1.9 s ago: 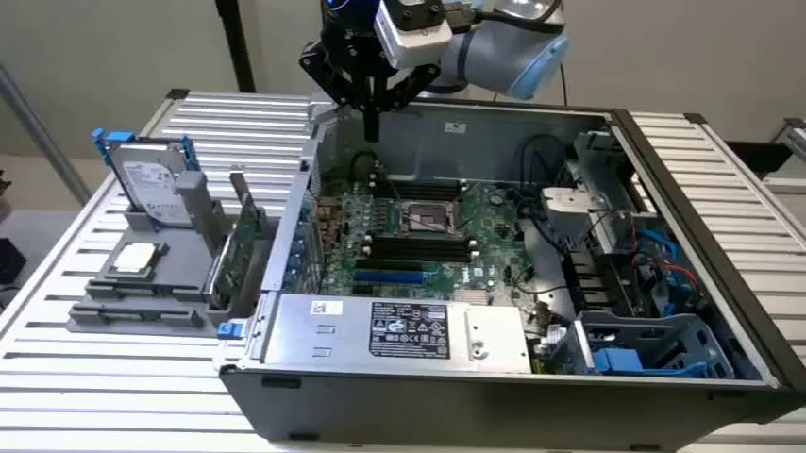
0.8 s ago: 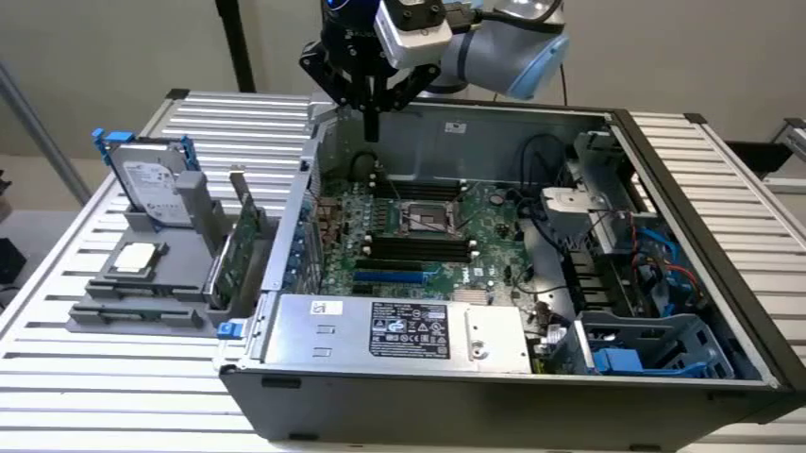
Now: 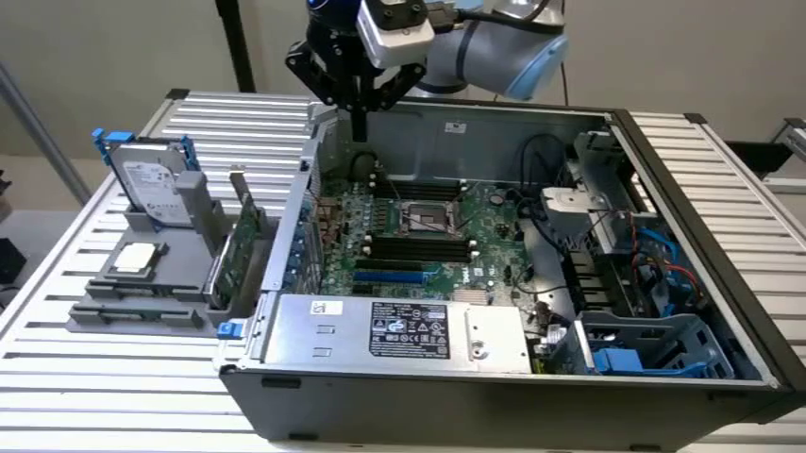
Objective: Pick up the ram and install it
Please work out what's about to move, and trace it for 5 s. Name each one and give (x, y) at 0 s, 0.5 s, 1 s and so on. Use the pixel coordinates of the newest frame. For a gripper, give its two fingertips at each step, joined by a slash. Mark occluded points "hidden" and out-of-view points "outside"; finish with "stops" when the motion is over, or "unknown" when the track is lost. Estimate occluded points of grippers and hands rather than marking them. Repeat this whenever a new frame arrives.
gripper: (360, 135)/(360, 135) (338, 135)/(338, 135) (316, 136)/(316, 136) (293, 138)/(293, 138) (270, 142)/(270, 142) (247, 147)/(247, 147) (226, 153)/(226, 153) (208, 160)/(208, 160) (192, 167)/(192, 167) (177, 175)/(177, 175) (159, 183)/(159, 183)

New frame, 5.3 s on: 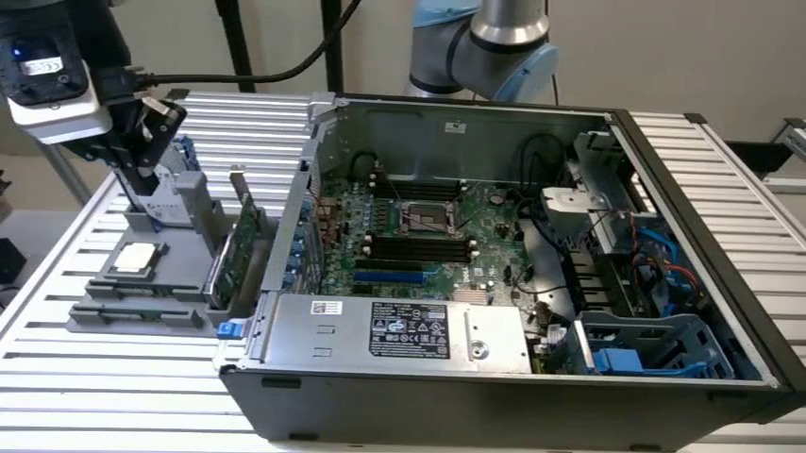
gripper: (148, 188)/(148, 188) (127, 195)/(127, 195) (104, 202)/(104, 202) (88, 206)/(88, 206) stops

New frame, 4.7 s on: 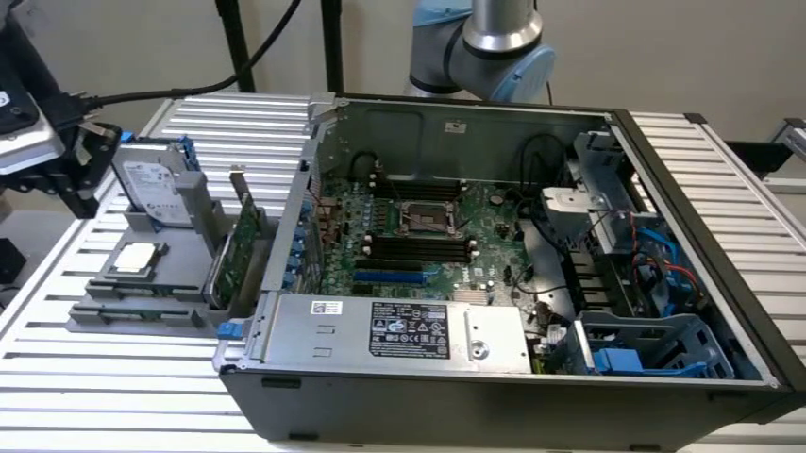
gripper: (89, 211)/(89, 211) (89, 212)/(89, 212) (89, 214)/(89, 214) (89, 216)/(89, 216) (90, 218)/(90, 218) (90, 220)/(90, 220) (90, 222)/(90, 222) (91, 225)/(91, 225) (92, 228)/(92, 228) stops

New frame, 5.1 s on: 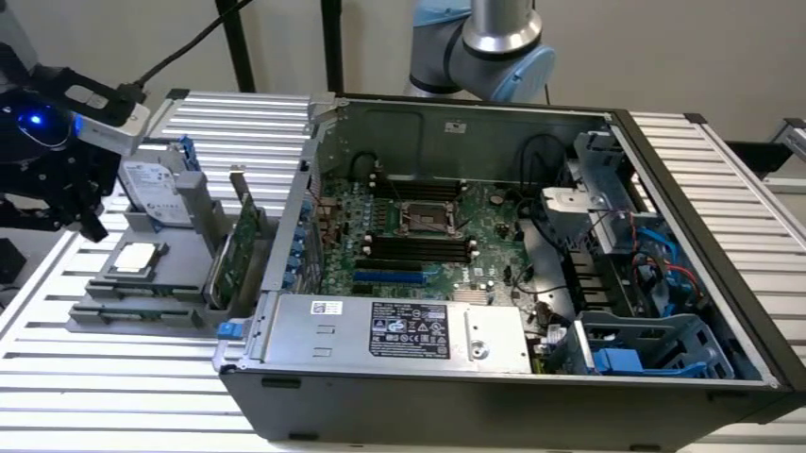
gripper: (95, 235)/(95, 235) (96, 237)/(96, 237) (97, 240)/(97, 240) (98, 243)/(98, 243) (101, 245)/(101, 245) (104, 248)/(104, 248) (106, 254)/(106, 254) (114, 246)/(101, 269) (125, 227)/(88, 291) (128, 233)/(92, 297) (131, 239)/(96, 303)

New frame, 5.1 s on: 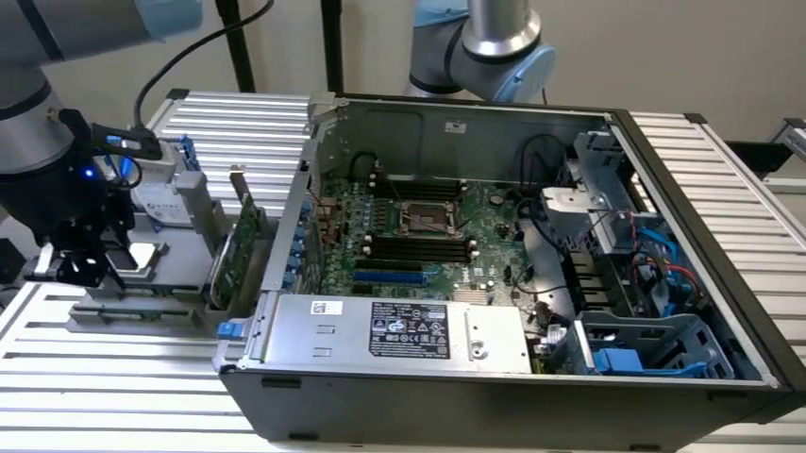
gripper: (131, 241)/(97, 304) (134, 246)/(101, 310) (137, 252)/(104, 315) (140, 258)/(108, 321) (143, 263)/(111, 326) (145, 269)/(114, 332) (147, 275)/(117, 339) stops

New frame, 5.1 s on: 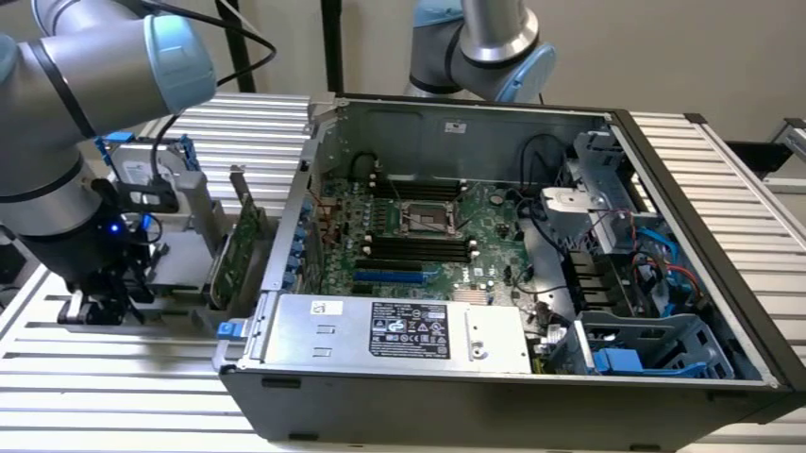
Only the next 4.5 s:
green RAM stick: (133, 315) (133, 315) (133, 314) (133, 313) (133, 312) (133, 312) (133, 311) (128, 305) (122, 296) (112, 284)
gripper: (147, 277)/(117, 340) (138, 312)/(138, 312) (138, 312)/(138, 312) (138, 312)/(138, 312) (138, 312)/(138, 312) (138, 312)/(138, 312) (137, 311)/(137, 311) (134, 307)/(134, 307) (127, 296)/(127, 296) (119, 285)/(119, 285)

